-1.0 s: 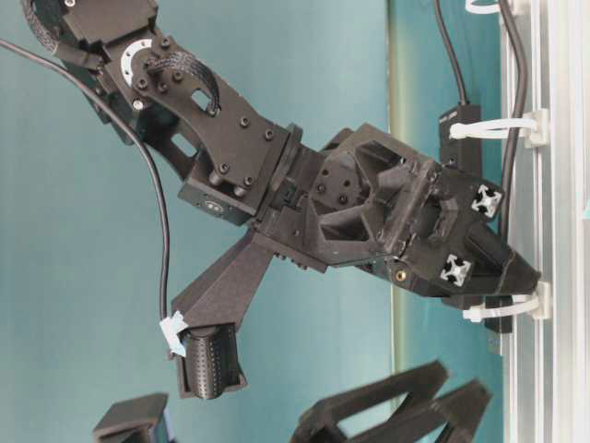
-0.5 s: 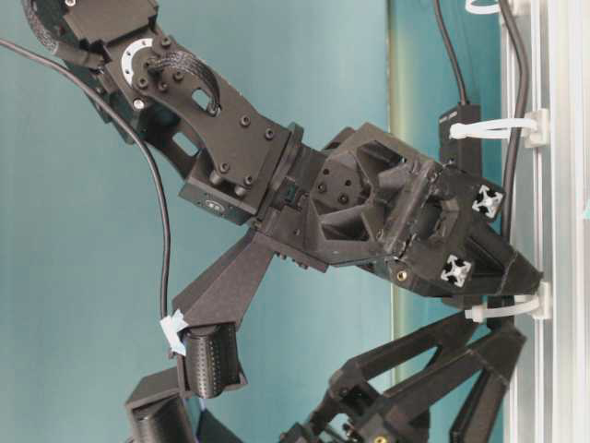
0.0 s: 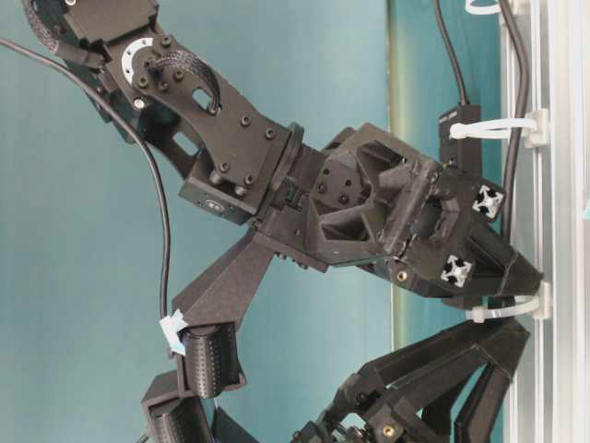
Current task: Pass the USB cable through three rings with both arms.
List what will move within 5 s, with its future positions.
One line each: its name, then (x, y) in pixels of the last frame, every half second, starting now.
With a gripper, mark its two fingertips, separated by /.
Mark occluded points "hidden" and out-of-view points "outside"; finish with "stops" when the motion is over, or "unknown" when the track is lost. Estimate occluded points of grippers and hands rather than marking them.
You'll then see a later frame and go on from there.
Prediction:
black USB cable: (511, 170) (513, 174) (518, 183) (512, 192) (516, 205) (526, 211) stops
left gripper: (525, 330)/(504, 318) (526, 331)/(514, 322) (537, 350)/(522, 340) (516, 372)/(501, 359) (447, 403)/(433, 387) (416, 404)/(401, 386) (410, 404)/(395, 386) stops
right gripper: (540, 281)/(523, 284) (545, 287)/(518, 288) (583, 298)/(493, 291) (580, 275)/(493, 273) (529, 229)/(464, 227) (457, 178)/(403, 183) (434, 158)/(383, 167) (412, 178)/(368, 186) stops

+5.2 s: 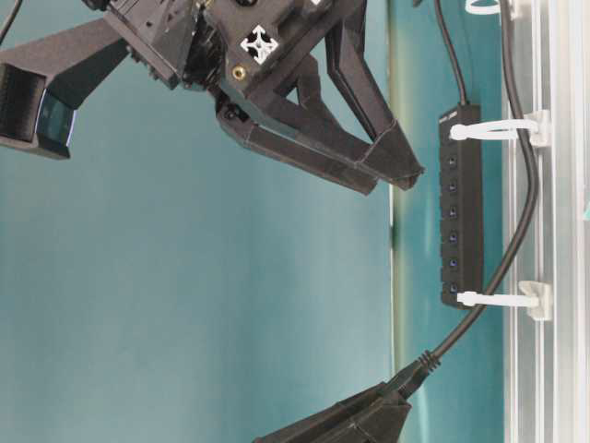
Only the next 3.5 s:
black USB cable: (527, 212) (527, 212) (527, 212) (527, 212) (531, 222) stops
left gripper: (407, 402)/(392, 384) (407, 402)/(392, 384) (407, 402)/(392, 384) (407, 402)/(391, 384) (377, 388)/(360, 371) (365, 383)/(348, 365) stops
right gripper: (418, 178)/(372, 188) (414, 183)/(370, 192) (413, 184)/(369, 193) (410, 189)/(367, 197) (412, 190)/(368, 197) (412, 190)/(368, 197) stops

